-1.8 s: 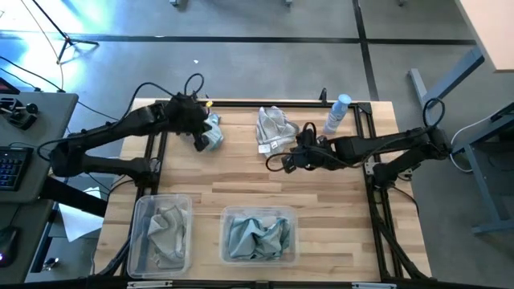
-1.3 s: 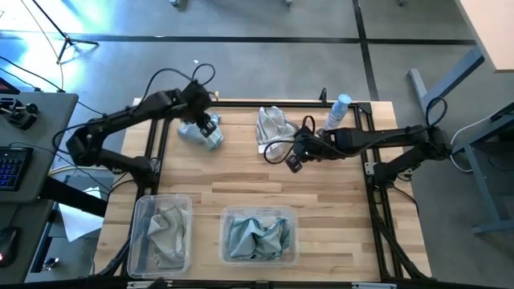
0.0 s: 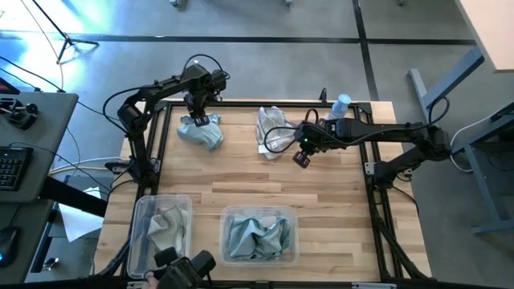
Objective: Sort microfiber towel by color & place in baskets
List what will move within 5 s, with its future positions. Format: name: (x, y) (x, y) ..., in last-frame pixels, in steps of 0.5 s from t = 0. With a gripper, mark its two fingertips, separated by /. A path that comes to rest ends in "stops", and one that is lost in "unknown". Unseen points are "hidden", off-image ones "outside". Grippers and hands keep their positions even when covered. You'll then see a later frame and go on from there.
robot's left gripper: (190, 112)/(192, 118) (189, 112)/(190, 117) (189, 111)/(188, 115) (184, 110)/(184, 113) (191, 120)/(193, 122) (207, 129)/(210, 131) (214, 144)/(218, 145) (210, 139)/(213, 139) (211, 138)/(211, 138) (207, 125)/(207, 125) (186, 96)/(186, 96)
robot's right gripper: (301, 145)/(301, 145) (298, 144)/(298, 144) (298, 144)/(298, 144) (298, 144)/(298, 144) (295, 143)/(295, 143) (294, 144)/(294, 144) (302, 148)/(302, 148) (300, 145)/(300, 145) (298, 145)/(298, 145) (294, 142)/(294, 142) (287, 138)/(287, 138)

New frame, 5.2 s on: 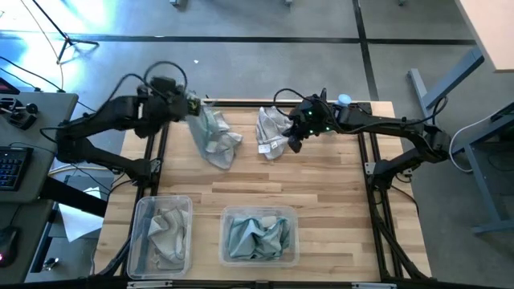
light blue microfiber towel: (203, 128) (210, 126) (217, 124) (223, 123) (226, 123) (227, 122) (239, 119) (243, 123) (249, 135) (254, 156) (259, 192)
robot's left gripper: (181, 86)/(181, 86) (173, 70)/(173, 70) (195, 83)/(195, 83) (217, 91)/(217, 91) (219, 89)/(219, 89) (221, 88)/(222, 89) (202, 87)/(207, 92) (193, 120)/(197, 124) (187, 137)/(189, 139) (189, 143)/(190, 146) (189, 145)/(190, 147)
robot's right gripper: (282, 135)/(282, 135) (265, 124)/(265, 124) (252, 118)/(255, 114) (221, 116)/(227, 103) (222, 114)/(227, 104) (228, 110)/(229, 109) (240, 109)/(241, 109) (245, 111)/(245, 111) (246, 117)/(246, 117) (265, 152)/(265, 152) (294, 213)/(294, 213)

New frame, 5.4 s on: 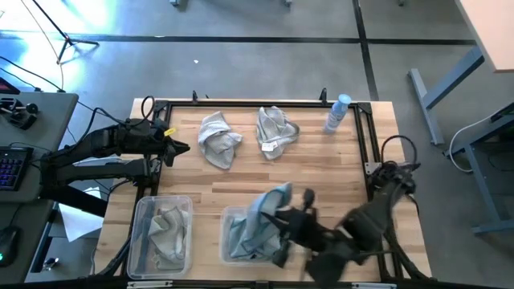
light blue microfiber towel: (263, 220) (261, 225) (258, 230) (255, 234) stops
robot's left gripper: (189, 147)/(190, 148) (189, 147)/(190, 148) (189, 147)/(190, 149) (186, 150)/(188, 152) (186, 148)/(187, 150) (186, 149)/(187, 151) (186, 149)/(187, 151) (193, 143)/(194, 145) (199, 144)/(200, 146) (205, 138)/(210, 142) (216, 131)/(223, 135)
robot's right gripper: (264, 211)/(264, 211) (254, 234)/(254, 234) (250, 235)/(250, 235) (257, 232)/(257, 232) (254, 240)/(254, 240) (246, 237)/(252, 238) (253, 221)/(263, 221) (268, 174)/(269, 174) (282, 150)/(282, 150) (288, 153)/(288, 153) (291, 156)/(291, 156)

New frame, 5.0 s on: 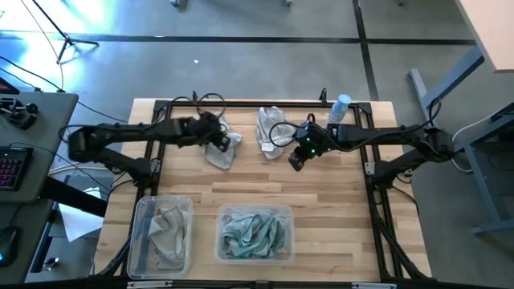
plain gray microfiber towel: (218, 141) (218, 143) (218, 144) (217, 137) (194, 147) (180, 189) (159, 223) (144, 247) (157, 248) (163, 238) (167, 235)
robot's left gripper: (216, 131)/(223, 135) (215, 140)/(222, 143) (216, 147)/(220, 150) (212, 137)/(213, 137) (185, 147)/(185, 147) (172, 184)/(172, 184) (125, 234)/(125, 234) (124, 275)/(124, 275) (132, 276)/(132, 276) (155, 230)/(155, 230) (163, 235)/(163, 235)
robot's right gripper: (291, 156)/(291, 156) (291, 156)/(291, 156) (291, 156)/(291, 156) (293, 151)/(293, 151) (289, 157)/(289, 157) (286, 170)/(286, 170) (287, 170)/(287, 170) (287, 170)/(287, 170) (288, 171)/(288, 171) stops

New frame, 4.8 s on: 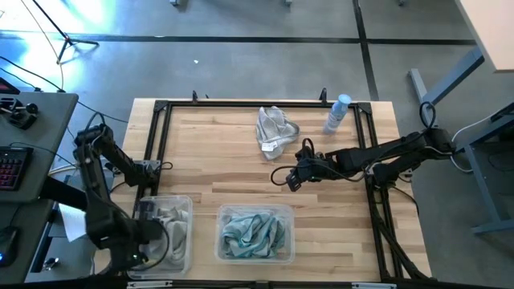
gray towel with white tag: (276, 132) (276, 132) (276, 132) (276, 132) (276, 132) (276, 132) (276, 132) (276, 132) (276, 133) (275, 135) (259, 143)
robot's left gripper: (152, 233)/(152, 233) (168, 237)/(168, 237) (169, 236)/(169, 236) (169, 233)/(168, 240) (162, 229)/(160, 235) (171, 216)/(171, 219) (186, 177)/(186, 177) (189, 161)/(189, 161) (190, 155)/(191, 155) (192, 154)/(192, 154) (200, 151)/(201, 152)
robot's right gripper: (291, 172)/(291, 172) (291, 172)/(291, 172) (291, 172)/(291, 172) (291, 171)/(291, 171) (291, 170)/(291, 170) (293, 166)/(293, 166) (286, 155)/(288, 154) (279, 139)/(286, 132) (273, 137)/(279, 128) (280, 148)/(285, 141) (266, 142)/(266, 141)

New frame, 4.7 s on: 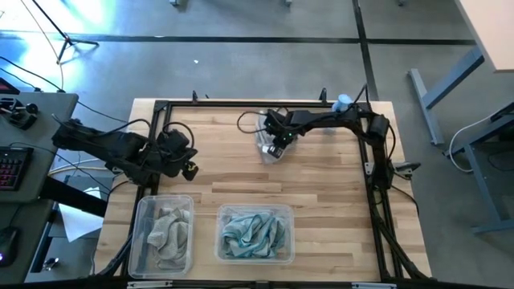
gray towel with white tag: (274, 136) (247, 149) (239, 158) (237, 156) (236, 154) (231, 154) (224, 157) (211, 162) (183, 181) (175, 212) (170, 229)
robot's left gripper: (197, 151)/(197, 151) (205, 145)/(209, 151) (234, 144)/(240, 156) (246, 152)/(251, 165) (244, 150)/(249, 163) (240, 138)/(246, 150) (241, 150)/(242, 152) (223, 153)/(223, 154) (191, 173)/(191, 174) (176, 212)/(176, 212) (174, 223)/(174, 224)
robot's right gripper: (279, 148)/(279, 147) (250, 145)/(250, 144) (243, 152)/(243, 151) (241, 161)/(241, 161) (241, 156)/(241, 156) (240, 153)/(240, 153) (246, 150)/(249, 146) (281, 161)/(286, 157) (303, 179)/(304, 179) (312, 209)/(312, 209) (319, 222)/(319, 222)

